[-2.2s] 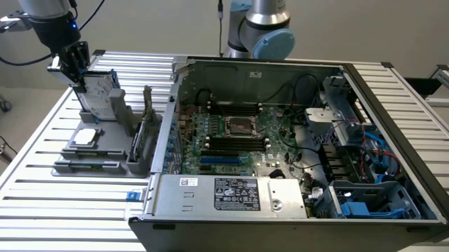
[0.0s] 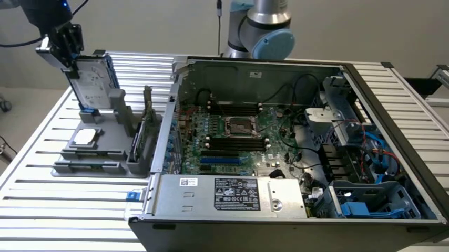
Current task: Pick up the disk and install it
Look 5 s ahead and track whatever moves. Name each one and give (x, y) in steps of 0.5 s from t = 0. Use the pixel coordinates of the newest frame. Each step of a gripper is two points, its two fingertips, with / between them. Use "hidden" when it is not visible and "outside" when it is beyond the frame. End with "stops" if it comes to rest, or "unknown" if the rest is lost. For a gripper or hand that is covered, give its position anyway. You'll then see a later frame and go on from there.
hard disk in blue caddy: (94, 85) (92, 76) (89, 68) (87, 60) (85, 51) (91, 45) (98, 38) (104, 31) (113, 28) (120, 28) (126, 29)
gripper: (82, 75)/(78, 81) (78, 67)/(74, 73) (74, 59)/(69, 64) (69, 50)/(65, 55) (70, 41)/(65, 46) (76, 32)/(71, 37) (81, 23)/(77, 28) (89, 17)/(84, 22) (96, 14)/(92, 19) (103, 13)/(99, 18) (109, 14)/(105, 20)

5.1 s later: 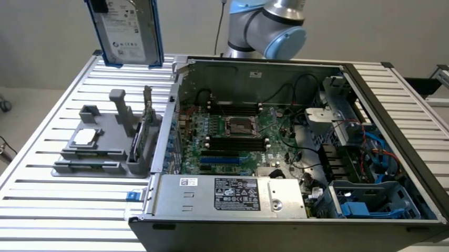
hard disk in blue caddy: (128, 29) (136, 31) (146, 33) (157, 35) (170, 37) (184, 38) (197, 40) (208, 42) (219, 44) (228, 47) (237, 50)
gripper: (110, 15)/(106, 20) (118, 17)/(114, 23) (130, 19)/(126, 25) (142, 20)/(139, 26) (155, 22)/(152, 28) (168, 23)/(166, 29) (181, 25)/(180, 31) (194, 27)/(194, 33) (203, 29)/(203, 36) (209, 33)/(209, 40) (219, 36)/(219, 43)

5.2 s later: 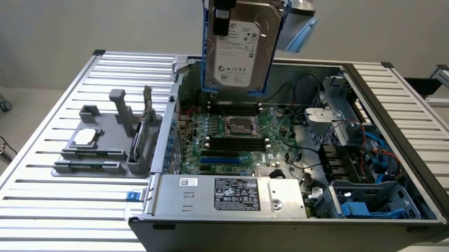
hard disk in blue caddy: (241, 51) (251, 54) (261, 56) (269, 59) (275, 62) (283, 64) (292, 66) (301, 68) (310, 69) (321, 76) (333, 83)
gripper: (223, 37)/(224, 45) (234, 41)/(235, 48) (244, 43)/(245, 51) (250, 46)/(252, 54) (256, 49)/(258, 58) (262, 48)/(264, 56) (271, 46)/(274, 55) (280, 50)/(284, 60) (289, 56)/(293, 66) (298, 63)/(302, 73) (308, 69)/(314, 80)

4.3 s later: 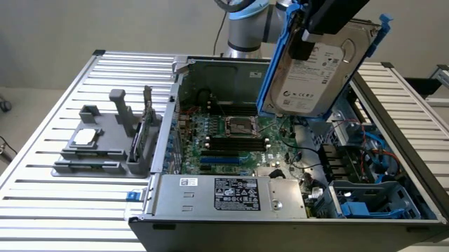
hard disk in blue caddy: (316, 74) (328, 80) (341, 87) (356, 94) (372, 99) (388, 105) (405, 111) (418, 116) (422, 119) (428, 123) (434, 128)
gripper: (294, 60)/(298, 70) (304, 67)/(309, 78) (315, 73)/(321, 85) (329, 79)/(336, 92) (348, 84)/(356, 97) (369, 89)/(378, 102) (388, 94)/(398, 108) (401, 101)/(413, 116) (403, 102)/(415, 117) (409, 105)/(421, 120) (415, 110)/(427, 126)

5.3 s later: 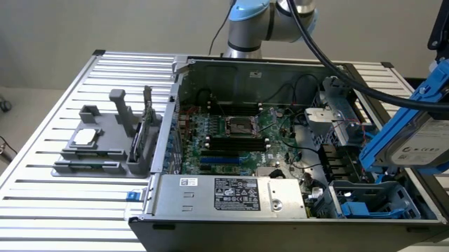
hard disk in blue caddy: (437, 131) (431, 137) (426, 142) (420, 146) (414, 150) (408, 154) (403, 157) (400, 158) (398, 159) (396, 159) (394, 160)
gripper: (416, 113)/(428, 129) (410, 119)/(421, 135) (403, 125)/(415, 140) (398, 129)/(409, 145) (394, 134)/(404, 150) (390, 139)/(400, 154) (387, 144)/(397, 159) (384, 145)/(394, 160) (382, 145)/(392, 159) (379, 146)/(388, 160) (377, 146)/(387, 160)

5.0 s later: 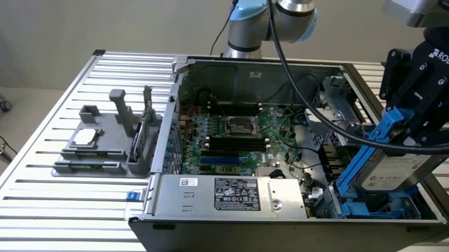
hard disk in blue caddy: (394, 160) (393, 160) (392, 161) (391, 162) (390, 163) (389, 163) stops
gripper: (377, 146)/(387, 160) (377, 146)/(386, 160) (377, 148)/(385, 161) (375, 149)/(384, 163) (374, 150)/(383, 164) stops

